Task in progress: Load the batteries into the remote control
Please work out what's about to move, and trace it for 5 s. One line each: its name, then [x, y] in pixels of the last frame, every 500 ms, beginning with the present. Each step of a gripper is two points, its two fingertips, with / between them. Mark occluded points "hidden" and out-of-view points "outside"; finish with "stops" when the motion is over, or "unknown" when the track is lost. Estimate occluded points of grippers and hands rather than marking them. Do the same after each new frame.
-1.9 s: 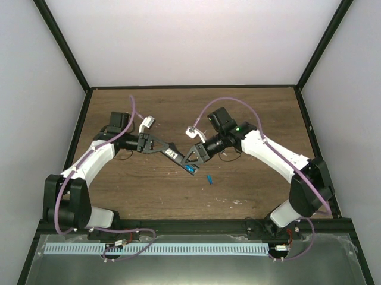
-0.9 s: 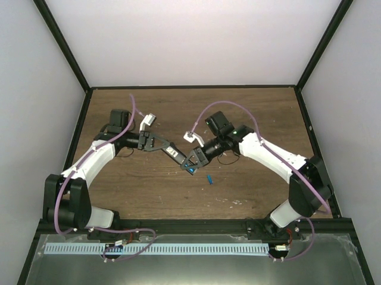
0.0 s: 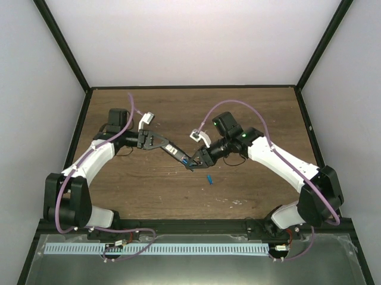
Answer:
black remote control: [177, 156] [177, 156] [177, 157] [177, 158] [177, 158] [177, 156] [172, 153] [169, 149] stops
blue battery: [186, 163] [186, 164] [186, 164] [186, 165] [186, 165] [186, 164] [182, 160] [179, 156] stops
robot's left gripper: [169, 143]/[169, 143] [169, 143]/[168, 143] [168, 144]/[168, 144] [168, 145]/[168, 145] [168, 145]/[168, 145] [169, 144]/[168, 144] [160, 139]/[160, 139] stops
robot's right gripper: [187, 166]/[190, 163] [189, 167]/[190, 165] [190, 165]/[191, 163] [190, 166]/[192, 164] [191, 167]/[192, 166] [192, 167]/[192, 165] [201, 158]/[207, 154] [211, 170]/[219, 168] [213, 181]/[218, 180] [211, 182]/[215, 180] [211, 183]/[214, 182]

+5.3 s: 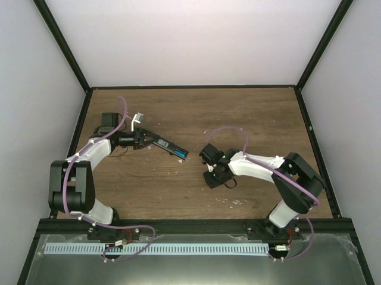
black remote control: [169, 147] [169, 148] [174, 155] [180, 161] stops
blue battery: [180, 153] [180, 155] [183, 163] [189, 171] stops
blue battery: hidden hidden hidden [195, 161] [192, 165] [192, 169] stops
robot's left gripper: [159, 138]/[160, 138] [159, 139]/[160, 138] [161, 144]/[161, 143] [172, 151]/[172, 151] [174, 151]/[174, 151] stops
robot's right gripper: [211, 183]/[213, 182] [208, 176]/[209, 175] [205, 162]/[205, 162] [198, 162]/[198, 162] [195, 169]/[196, 168] [197, 174]/[197, 174] [198, 175]/[199, 175] [197, 172]/[197, 172] [196, 171]/[199, 169] [191, 168]/[198, 164] [191, 154]/[202, 149]

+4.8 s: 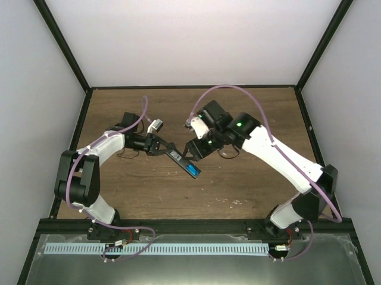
robot's right gripper: [185, 155]/[196, 149] [191, 162]/[200, 159] [192, 168]/[199, 166] [194, 168]/[198, 167] [195, 168]/[198, 167] [194, 168]/[196, 168] [192, 167]/[195, 166] [194, 168]/[197, 166] stops

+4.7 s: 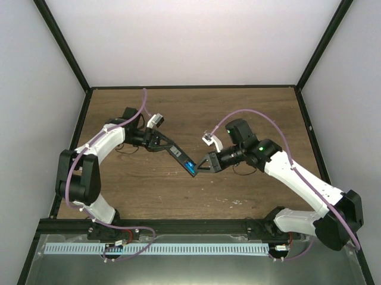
blue battery: [189, 168] [189, 168] [189, 168] [188, 168] [188, 168] [187, 169] [187, 169] [185, 170] stops
robot's right gripper: [195, 169]/[197, 168] [194, 170]/[197, 168] [195, 170]/[197, 168] [195, 171]/[198, 169] [195, 172]/[197, 170] [195, 172]/[196, 171] [195, 172]/[196, 171] [192, 174]/[194, 173] stops

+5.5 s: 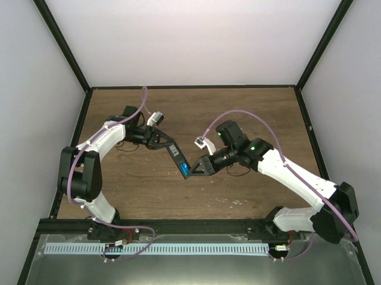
black remote control: [177, 157] [177, 157] [177, 157] [178, 157] [177, 151] [172, 141] [156, 142] [145, 144] [143, 146] stops
blue battery: [183, 170] [183, 169] [183, 170] [183, 170] [184, 163] [181, 151] [168, 148] [157, 148] [155, 150] stops
blue battery: [186, 169] [185, 168] [185, 169] [186, 169] [187, 162] [183, 150] [169, 147] [158, 146] [156, 148] stops
robot's left gripper: [174, 143]/[174, 142] [174, 143]/[174, 142] [174, 143]/[174, 143] [174, 143]/[174, 142] [173, 141]/[172, 140] [167, 127]/[168, 126] [147, 139]/[148, 138] [134, 138]/[135, 137] [131, 141]/[132, 140] stops
robot's right gripper: [189, 173]/[192, 171] [189, 172]/[192, 171] [188, 172]/[190, 171] [188, 172]/[189, 171] [190, 161]/[196, 157] [201, 140]/[222, 133] [190, 148]/[209, 139] [174, 150]/[191, 141] [169, 153]/[182, 144] [169, 154]/[179, 146] [171, 153]/[178, 147]

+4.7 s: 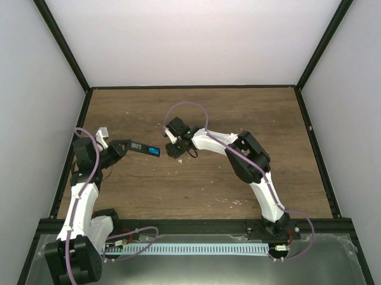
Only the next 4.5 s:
black remote control: [141, 148] [144, 146] [147, 145] [161, 144] [168, 144] [175, 147] stops
blue battery: [154, 152] [156, 151] [159, 150] [171, 151] [177, 151] [185, 154] [185, 154] [185, 154] hidden hidden
blue battery: [154, 150] [157, 149] [160, 148] [172, 148] [178, 149] [186, 153] [186, 152] [186, 152] hidden hidden
black battery cover: [172, 148] [181, 148] [191, 147] [199, 150] [197, 146] [192, 148] [192, 150] [191, 150] [187, 152] [186, 153]
robot's left gripper: [130, 142]/[131, 141] [132, 142]/[132, 141] [136, 137]/[137, 136] [152, 134]/[152, 134] [159, 135]/[159, 135] [167, 138]/[167, 138] stops
robot's right gripper: [170, 153]/[178, 146] [172, 152]/[177, 148] [192, 153]/[197, 149] [200, 156]/[205, 152] [199, 151]/[204, 147] [195, 153]/[198, 148] [195, 155]/[198, 150] [193, 155]/[196, 149] [189, 156]/[191, 150] [188, 156]/[190, 150]

